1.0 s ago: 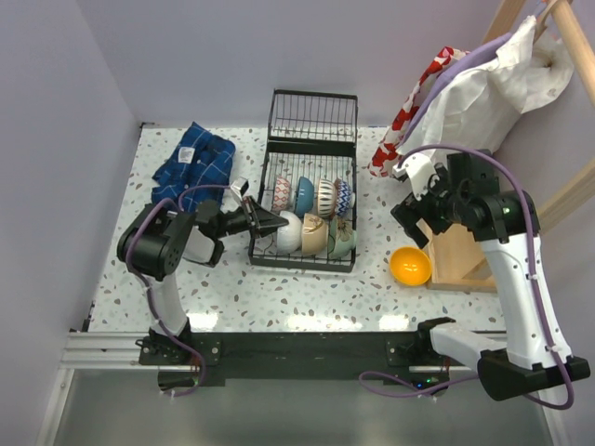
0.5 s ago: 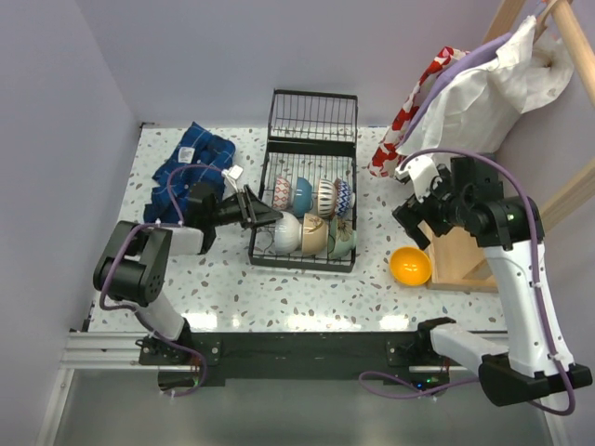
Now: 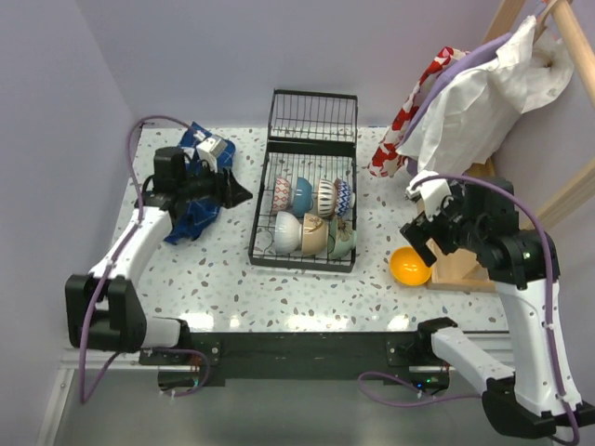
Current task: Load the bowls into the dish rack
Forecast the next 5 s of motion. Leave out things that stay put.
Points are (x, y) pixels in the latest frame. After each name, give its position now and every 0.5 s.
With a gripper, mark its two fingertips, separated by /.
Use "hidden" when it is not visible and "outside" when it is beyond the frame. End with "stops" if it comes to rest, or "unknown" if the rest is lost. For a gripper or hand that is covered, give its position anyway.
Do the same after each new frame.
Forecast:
orange bowl: (410, 266) (410, 266) (410, 266) (410, 266) (410, 266) (395, 262) (355, 253) (290, 202) (270, 201) (268, 211) (263, 226)
robot's left gripper: (241, 188)/(252, 194) (354, 235)/(349, 258) (391, 258)/(385, 277) (400, 261)/(394, 277) (402, 276)/(395, 289) (399, 285)/(399, 286) (356, 291)/(355, 292) (290, 208)/(291, 209) (272, 204)/(272, 204) (265, 209)/(266, 209) (260, 220)/(260, 220)
robot's right gripper: (414, 243)/(443, 215) (460, 213)/(511, 203) (484, 206)/(546, 204) (478, 207)/(537, 205) (473, 211)/(530, 210) (473, 215)/(530, 214) (445, 230)/(497, 216) (422, 196)/(460, 177) (397, 165)/(429, 146) (377, 166)/(405, 146) (378, 172)/(408, 151)

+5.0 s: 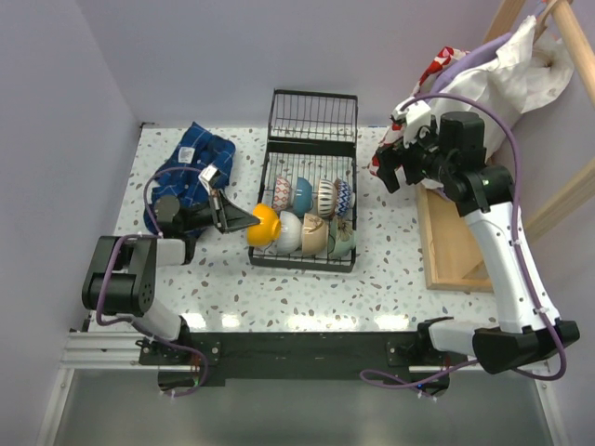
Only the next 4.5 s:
robot's left gripper: (260, 220)/(259, 220) (255, 214)/(255, 214) (252, 207)/(251, 207) (254, 212)/(253, 211) (260, 216)/(260, 216) (263, 223)/(263, 223) (262, 223)/(262, 222) (258, 215)/(261, 211) (242, 217)/(253, 214) (209, 164)/(235, 175)
robot's right gripper: (378, 172)/(408, 151) (382, 176)/(413, 155) (383, 179)/(413, 158) (384, 186)/(414, 164) (384, 191)/(414, 169) (384, 195)/(414, 173) (387, 196)/(417, 174) (388, 196)/(418, 174) (389, 200)/(420, 178) (389, 219)/(421, 203)

